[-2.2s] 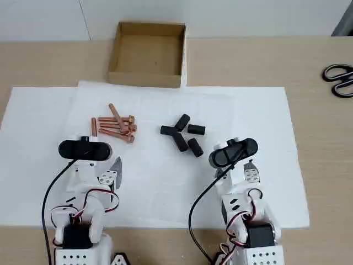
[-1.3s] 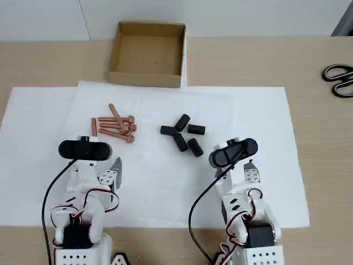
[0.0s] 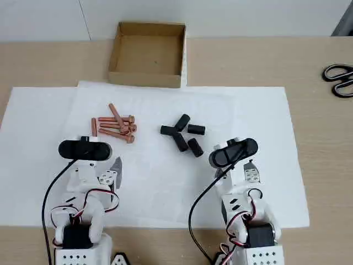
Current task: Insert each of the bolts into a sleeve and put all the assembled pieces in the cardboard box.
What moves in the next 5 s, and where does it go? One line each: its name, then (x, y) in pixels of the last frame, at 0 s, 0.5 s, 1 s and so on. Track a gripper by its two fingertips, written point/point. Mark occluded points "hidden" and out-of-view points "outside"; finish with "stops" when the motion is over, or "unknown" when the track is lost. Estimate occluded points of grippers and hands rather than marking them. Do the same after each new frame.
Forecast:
black sleeve: (195, 147) (195, 147) (195, 147) (195, 147) (195, 147) (195, 147) (195, 147) (195, 147) (195, 147) (196, 146) (199, 140)
left gripper: (84, 159)/(119, 157) (84, 159)/(119, 157) (71, 155)/(105, 150) (58, 152)/(90, 144) (53, 139)/(82, 136) (55, 136)/(85, 132) (55, 136)/(85, 132) (56, 137)/(86, 134) (56, 137)/(87, 134) (56, 137)/(87, 134) (60, 134)/(88, 132)
right gripper: (217, 165)/(250, 159) (258, 162)/(295, 159) (253, 153)/(284, 149) (247, 145)/(274, 139) (208, 151)/(230, 142) (190, 145)/(212, 136) (187, 145)/(209, 136) (186, 144)/(207, 135) (186, 150)/(205, 140) (190, 148)/(203, 142) (194, 141)/(205, 137)

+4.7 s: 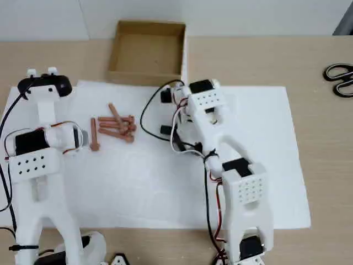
black sleeve: (197, 145) (201, 136) (203, 132) (204, 132) (204, 132) (221, 130) (238, 122) (242, 119) stops
copper bolt: (94, 135) (94, 135) (93, 135) (88, 131) (79, 123) (95, 133) (115, 159) (123, 156) (125, 155) stops
left gripper: (56, 137)/(87, 134) (62, 132)/(89, 131) (74, 133)/(95, 134) (79, 130)/(93, 131) (76, 121)/(85, 121) (90, 132)/(96, 140) (110, 156)/(112, 165) (116, 153)/(118, 161) (116, 145)/(119, 156) (104, 127)/(110, 136) (101, 137)/(117, 136)
right gripper: (191, 146)/(202, 142) (195, 138)/(207, 134) (197, 133)/(209, 130) (197, 133)/(210, 129) (197, 133)/(210, 129) (215, 130)/(227, 127) (231, 122)/(244, 120) (235, 119)/(248, 118) stops

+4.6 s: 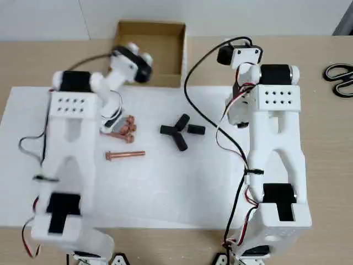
black sleeve: (242, 119) (242, 119) (242, 119) (242, 119) (242, 119) (243, 119) (246, 120) (249, 120) stops
copper bolt: (125, 155) (125, 155) (125, 155) (125, 155) (124, 157) (122, 161) (121, 165) (119, 169) (119, 171) (119, 173) (108, 161)
left gripper: (101, 123)/(108, 131) (102, 141)/(119, 137) (102, 160)/(130, 142) (105, 172)/(137, 148) (110, 171)/(132, 153) (111, 167)/(124, 159) (110, 169)/(122, 162) (109, 171)/(121, 166) (108, 173)/(120, 168) (111, 172)/(120, 168) (105, 155)/(114, 158)
right gripper: (236, 119)/(248, 118) (236, 119)/(248, 118) (236, 119)/(248, 118) (236, 119)/(248, 118) (236, 119)/(248, 118) (237, 119)/(249, 118) (239, 120)/(252, 119) (242, 120)/(255, 119) stops

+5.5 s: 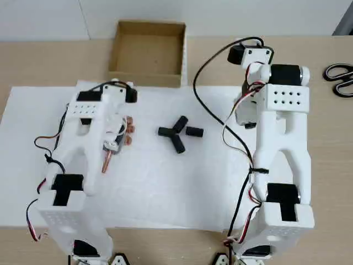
black sleeve: (250, 120) (250, 120) (251, 119) (246, 108) (230, 104) (212, 125) (194, 146) (184, 158) (180, 162) (181, 164) (181, 165)
copper bolt: (109, 156) (109, 158) (108, 158) (100, 158) (95, 150) (109, 133) (123, 116) (150, 114) (169, 121) (172, 125) (173, 134)
left gripper: (106, 150)/(114, 153) (108, 147)/(116, 150) (107, 148)/(116, 151) (99, 148)/(107, 150) (92, 140)/(102, 142) (105, 127)/(116, 127) (118, 114)/(130, 112) (145, 114)/(157, 112) (163, 120)/(175, 118) (167, 124)/(179, 123) (167, 134)/(180, 133)
right gripper: (244, 120)/(256, 120) (244, 120)/(256, 120) (244, 119)/(257, 119) (239, 110)/(253, 108) (222, 109)/(238, 104) (204, 129)/(219, 124) (187, 149)/(201, 143) (176, 161)/(190, 155) (173, 166)/(186, 159) (174, 167)/(188, 161) (175, 168)/(187, 162)

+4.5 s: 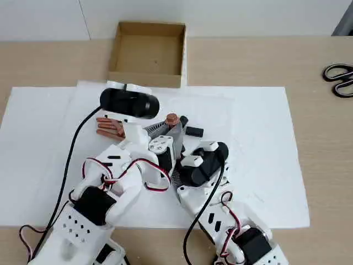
copper bolt: (172, 125) (173, 134) (174, 143) (175, 151) hidden hidden hidden hidden hidden hidden hidden
left gripper: (167, 124)/(179, 123) (167, 134)/(180, 133) (168, 143)/(181, 143) (163, 151)/(177, 152) (132, 153)/(156, 156) (101, 154)/(135, 159) (95, 155)/(131, 159) (92, 154)/(128, 158) (88, 153)/(125, 157) stops
right gripper: (174, 167)/(188, 161) (175, 168)/(187, 162) (175, 170)/(187, 163) (177, 169)/(189, 162) (185, 158)/(197, 153) (194, 148)/(206, 143) (179, 87)/(191, 83) (165, 49)/(177, 45) (163, 60)/(178, 55) (165, 59)/(187, 52) (173, 49)/(197, 41)

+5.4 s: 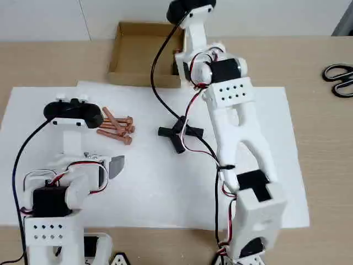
black sleeve: (178, 144) (178, 144) (178, 144) (177, 144) (177, 144) (182, 139) (188, 137) (198, 138) (208, 139) (215, 140) (215, 140)
copper bolt: (114, 121) (114, 121) (114, 121) (114, 121) (114, 121) (114, 121) (113, 122) (110, 124) (107, 126) (109, 122) (118, 107)
copper bolt: (115, 136) (115, 136) (115, 136) (115, 136) (115, 136) (115, 136) (114, 138) (112, 142) (109, 145) (108, 147) hidden
left gripper: (88, 153)/(125, 157) (88, 153)/(125, 157) (88, 153)/(125, 157) (88, 153)/(125, 157) (87, 152)/(124, 156) (84, 150)/(121, 153) (85, 144)/(119, 147) (90, 134)/(116, 136) (96, 124)/(113, 124) (100, 118)/(112, 118) (101, 118)/(113, 120)
right gripper: (179, 57)/(204, 50) (188, 97)/(213, 89) (169, 130)/(192, 119) (165, 145)/(185, 135) (171, 146)/(182, 140) (176, 141)/(187, 136) (182, 139)/(194, 134) (192, 140)/(204, 135) (202, 141)/(214, 137) (208, 141)/(221, 137) (208, 141)/(221, 137)

